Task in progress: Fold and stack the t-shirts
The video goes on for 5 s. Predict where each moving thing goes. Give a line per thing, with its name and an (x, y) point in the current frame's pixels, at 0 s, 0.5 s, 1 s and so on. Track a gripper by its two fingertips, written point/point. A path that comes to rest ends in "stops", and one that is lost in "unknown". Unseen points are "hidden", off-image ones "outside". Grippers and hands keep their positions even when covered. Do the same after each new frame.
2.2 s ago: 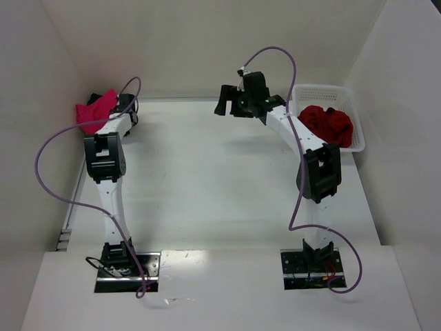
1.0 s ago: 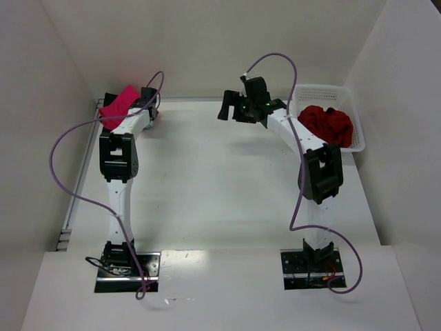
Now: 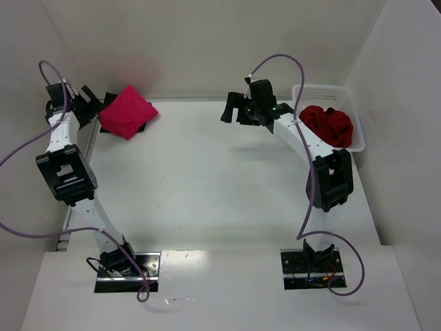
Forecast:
folded pink t-shirt: (127, 113) (127, 113) (127, 113) (127, 113) (127, 112) (126, 111) (121, 111) (115, 110) (115, 108) (127, 101) (119, 99)
folded black t-shirt: (124, 112) (124, 112) (124, 112) (124, 112) (124, 113) (122, 113) (118, 114) (114, 115) stops
robot's left gripper: (92, 120)/(107, 107) (116, 131)/(125, 117) (112, 135)/(122, 121) (113, 126)/(122, 113) (116, 119)/(117, 117) (101, 98)/(103, 96) (103, 111)/(105, 111) (95, 107)/(97, 106) (105, 101)/(107, 100) (123, 89)/(124, 87) (90, 96)/(91, 94)

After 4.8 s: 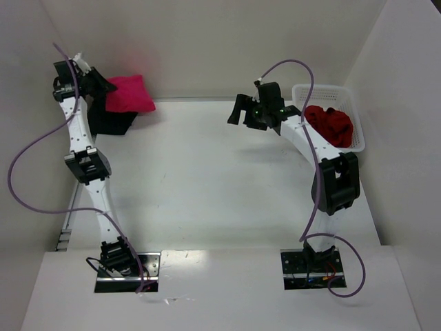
folded pink t-shirt: (129, 95) (104, 104) (111, 109) (109, 112) (108, 114) (107, 111) (105, 108) (103, 117) (99, 119) (96, 120) (95, 121)
robot's left gripper: (115, 89)/(116, 88) (92, 97)/(93, 96) (108, 100)/(110, 99) (109, 87)/(111, 86) (100, 105)/(102, 104) (118, 93)/(120, 93) (92, 99)/(94, 98) (90, 116)/(105, 107) (94, 95)/(115, 89) (93, 95)/(113, 90) (114, 120)/(130, 115)

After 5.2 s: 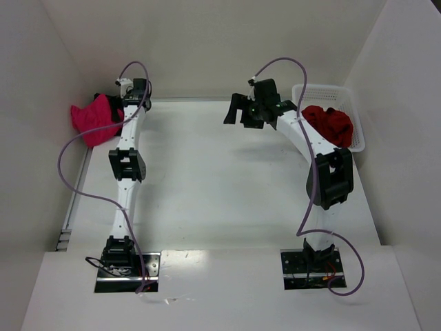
folded pink t-shirt: (95, 121) (95, 121) (95, 121) (95, 121) (95, 121) (95, 121) (96, 121) (100, 121) (110, 119) (109, 123) (109, 125)
robot's left gripper: (112, 120)/(128, 115) (104, 118)/(119, 111) (109, 119)/(123, 110) (111, 115)/(125, 104) (105, 115)/(118, 104) (106, 120)/(117, 110) (111, 117)/(112, 117) (119, 114)/(120, 113) (128, 110)/(130, 110) (118, 118)/(120, 117) (116, 126)/(130, 125)
robot's right gripper: (224, 123)/(243, 126) (224, 125)/(242, 129) (224, 127)/(242, 131) (223, 127)/(241, 132) (222, 126)/(240, 131) (221, 126)/(239, 131) (221, 127)/(239, 131) (221, 134)/(239, 139) stops

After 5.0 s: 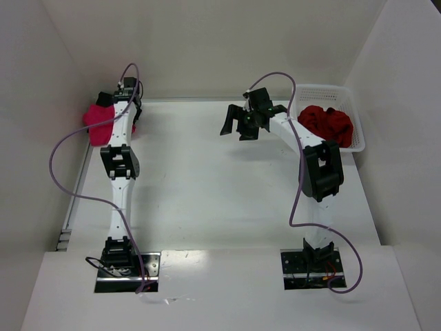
robot's left gripper: (121, 125)/(125, 125) (114, 117)/(134, 115) (106, 90)/(114, 86) (124, 109)/(125, 108) (140, 124)/(142, 123) (124, 105)/(132, 102) (115, 119)/(119, 118) (129, 125)/(132, 124) (114, 116)/(132, 112) (90, 105)/(116, 100) (109, 150)/(133, 144)
robot's right gripper: (221, 134)/(239, 139) (221, 135)/(239, 140) (225, 139)/(242, 144) (226, 138)/(244, 143) (226, 138)/(244, 143) (226, 138)/(244, 143) (227, 138)/(245, 143) (229, 137)/(248, 143) (233, 121)/(252, 127) (259, 104)/(281, 110) (264, 131)/(285, 136)

